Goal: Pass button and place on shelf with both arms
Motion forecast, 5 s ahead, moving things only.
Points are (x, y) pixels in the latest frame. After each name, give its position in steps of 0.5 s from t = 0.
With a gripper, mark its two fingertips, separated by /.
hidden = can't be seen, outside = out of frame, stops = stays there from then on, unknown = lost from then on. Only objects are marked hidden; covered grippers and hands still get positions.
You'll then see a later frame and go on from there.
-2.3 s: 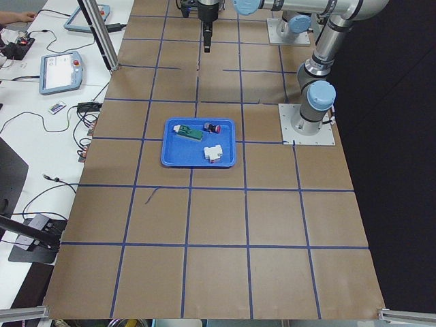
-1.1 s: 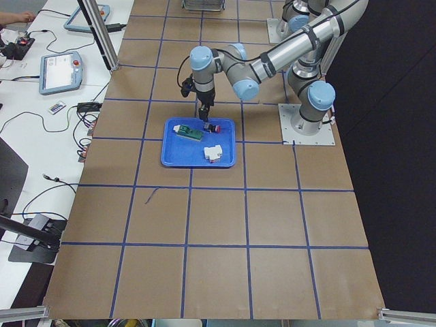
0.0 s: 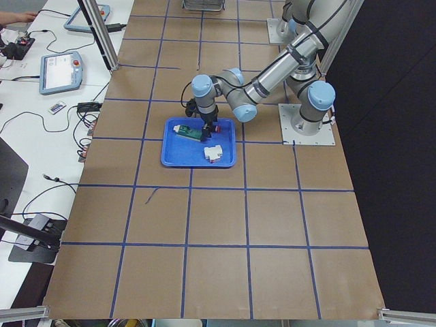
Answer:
red and black push button: (212, 127) (212, 127) (212, 127) (212, 127) (211, 111) (211, 76) (213, 52) (216, 39) (219, 26) (220, 22) (221, 21)
robot's left gripper: (210, 137)/(216, 122) (212, 137)/(217, 124) (214, 136)/(218, 126) (216, 134)/(218, 128) (212, 126)/(214, 121) (208, 86)/(212, 82) (217, 51)/(223, 50) (218, 33)/(224, 32) (218, 28)/(224, 27) (216, 30)/(222, 30) (218, 28)/(225, 27)
robot's right gripper: outside outside outside outside outside outside outside outside outside outside outside/(224, 4)

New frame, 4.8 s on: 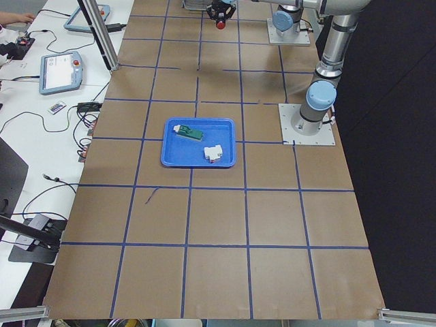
red and black push button: (221, 22) (221, 21) (221, 20) (221, 20) (221, 20) (221, 20) (221, 20) (220, 20) (219, 20) (217, 13) hidden
robot's left gripper: (218, 28)/(224, 28) (218, 27)/(224, 26) (218, 27)/(224, 26) (218, 27)/(224, 26) (218, 27)/(224, 26) (218, 27)/(224, 26) (218, 27)/(224, 26) (216, 26)/(226, 25) (213, 24)/(229, 22) (210, 28)/(227, 24) (206, 45)/(221, 35)
robot's right gripper: outside outside/(225, 10) (223, 0)/(223, 14) (221, 5)/(219, 18) (222, 6)/(219, 20) (221, 8)/(219, 21) (221, 15)/(219, 20) (220, 14)/(219, 19) (219, 12)/(218, 17) (216, 3)/(215, 5) outside

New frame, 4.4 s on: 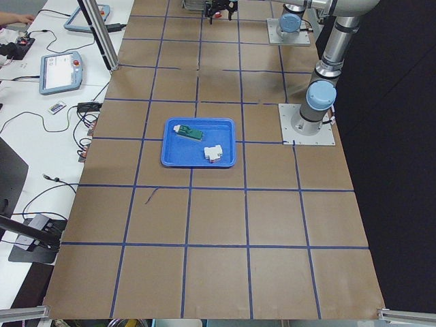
robot's left gripper: (212, 26)/(229, 22) (206, 41)/(221, 33) (211, 61)/(219, 48) (216, 56)/(219, 43) (211, 53)/(214, 40) (213, 54)/(215, 41) stops
robot's right gripper: (217, 6)/(216, 8) outside outside outside outside outside outside outside outside outside outside

